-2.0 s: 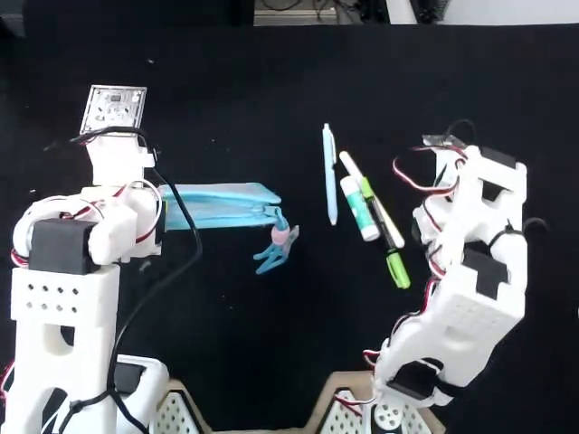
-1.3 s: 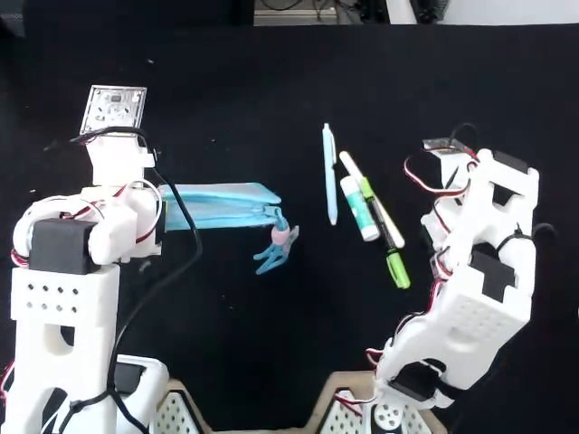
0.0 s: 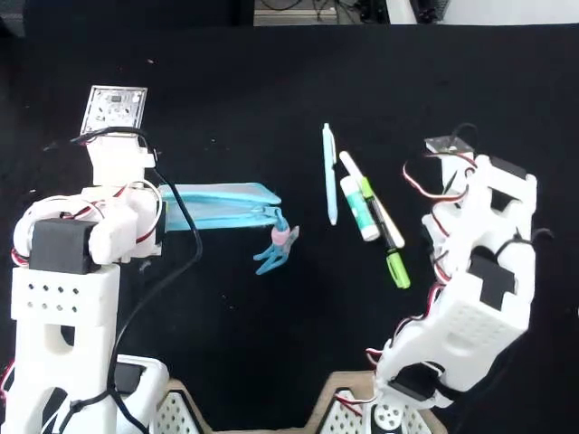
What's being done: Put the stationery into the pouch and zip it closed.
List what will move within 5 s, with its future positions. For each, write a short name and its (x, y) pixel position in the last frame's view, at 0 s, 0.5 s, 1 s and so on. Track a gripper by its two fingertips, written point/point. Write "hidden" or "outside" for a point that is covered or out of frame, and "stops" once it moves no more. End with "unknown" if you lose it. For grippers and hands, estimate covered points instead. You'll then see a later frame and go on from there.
white eraser: hidden hidden hidden (260, 198) (209, 206) (219, 198) hidden hidden hidden hidden hidden
right gripper: (430, 239)/(449, 234) (428, 223)/(449, 216) (353, 207)/(374, 195) (242, 197)/(262, 179) (192, 207)/(210, 187) (202, 198)/(220, 180) (209, 201)/(233, 176) (260, 196)/(290, 175) (351, 182)/(387, 175) (344, 190)/(378, 183) (341, 191)/(372, 182)

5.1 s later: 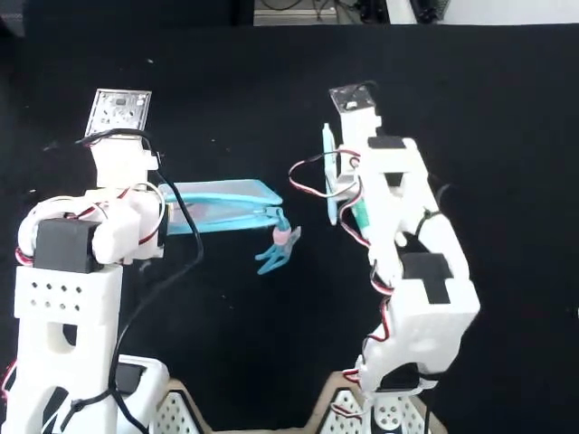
green and white glue stick: (360, 209) (358, 216) (362, 237) (365, 254) (361, 256) (363, 250) (332, 208) (246, 187) (238, 188) (230, 188) (228, 193)
right gripper: (340, 192)/(371, 183) (342, 199)/(365, 189) (345, 219)/(366, 210) (347, 237)/(365, 227) (341, 241)/(357, 229) (342, 233)/(359, 222) (305, 203)/(331, 184) (222, 179)/(248, 161) (216, 181)/(241, 161) (210, 183)/(234, 162) (208, 188)/(233, 166)

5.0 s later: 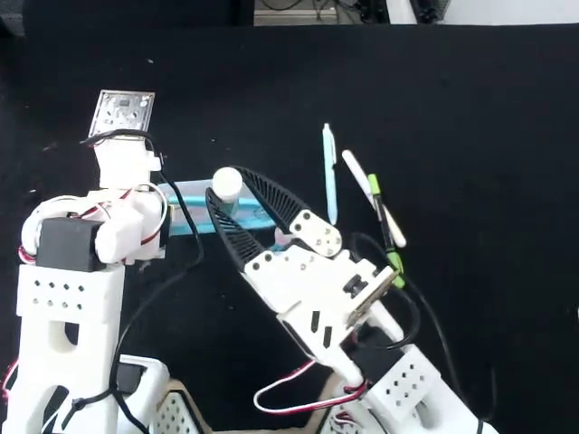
green and white glue stick: (228, 193) (227, 187) (233, 186) (235, 183) (225, 181) (228, 195) (236, 202) (233, 208) (228, 215) hidden hidden
right gripper: (208, 188)/(233, 166) (207, 183)/(233, 159) (213, 180)/(239, 159) (215, 176)/(241, 157) (204, 176)/(230, 155) (208, 202)/(240, 177) (212, 204)/(247, 188) (215, 203)/(248, 182) (246, 199)/(277, 172) (316, 185)/(351, 171) (351, 179)/(386, 171)

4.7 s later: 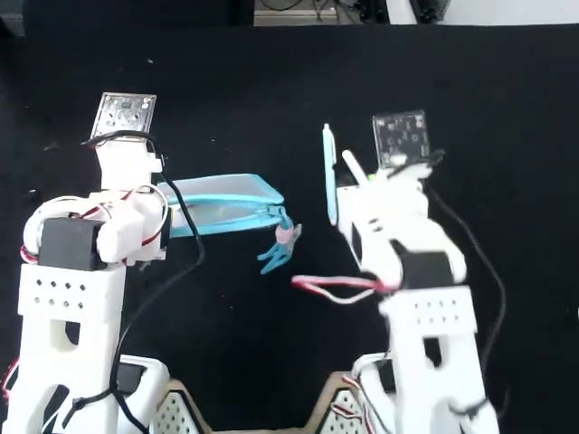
green and black highlighter: (386, 231) (386, 231) (386, 231) (386, 231) (388, 235) (378, 237) (340, 230) (285, 227) (238, 231) (224, 230) (225, 223)
right gripper: (344, 179)/(381, 171) (355, 180)/(389, 171) (361, 184)/(389, 175) (364, 187)/(384, 179) (369, 188)/(382, 182) (362, 187)/(377, 180) (328, 188)/(345, 179) (282, 205)/(298, 192) (235, 216)/(248, 200) (223, 218)/(238, 197) (230, 222)/(251, 194)

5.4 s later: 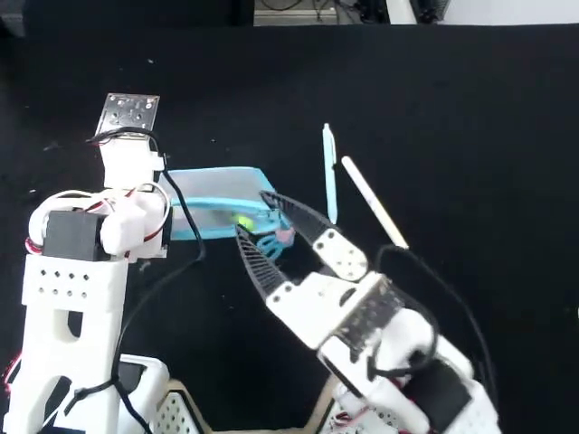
white pen: (375, 204) hidden hidden (375, 204) (373, 204) (373, 203) (374, 201) (375, 204) (355, 218) (313, 228) (269, 222)
right gripper: (236, 225)/(261, 192) (299, 197)/(334, 175) (340, 177)/(378, 163) (342, 172)/(373, 161) (342, 171)/(363, 162) (344, 169)/(358, 162) (349, 168)/(362, 161) (350, 166)/(363, 158) (321, 182)/(339, 170) (288, 199)/(306, 183) (262, 199)/(278, 180)

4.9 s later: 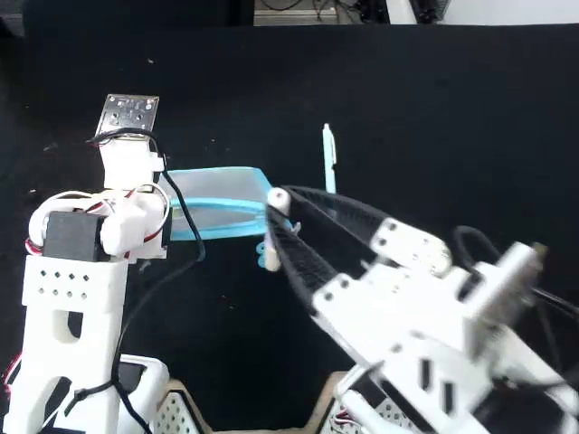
white pen: (275, 230) (245, 193) (223, 185) (223, 206) hidden hidden hidden hidden hidden hidden hidden
light blue pen: (330, 175) (330, 175) (330, 175) (330, 175) (330, 175) (330, 175) (330, 175) (330, 175) (330, 175) (358, 200) (386, 226)
right gripper: (268, 206)/(284, 187) (238, 170)/(256, 153) (213, 162)/(230, 146) (217, 203)/(233, 188) (213, 243)/(234, 207) (259, 239)/(287, 206) (338, 207)/(375, 193) (324, 187)/(356, 178) (318, 174)/(344, 167) (348, 197)/(366, 191) (379, 222)/(390, 217)

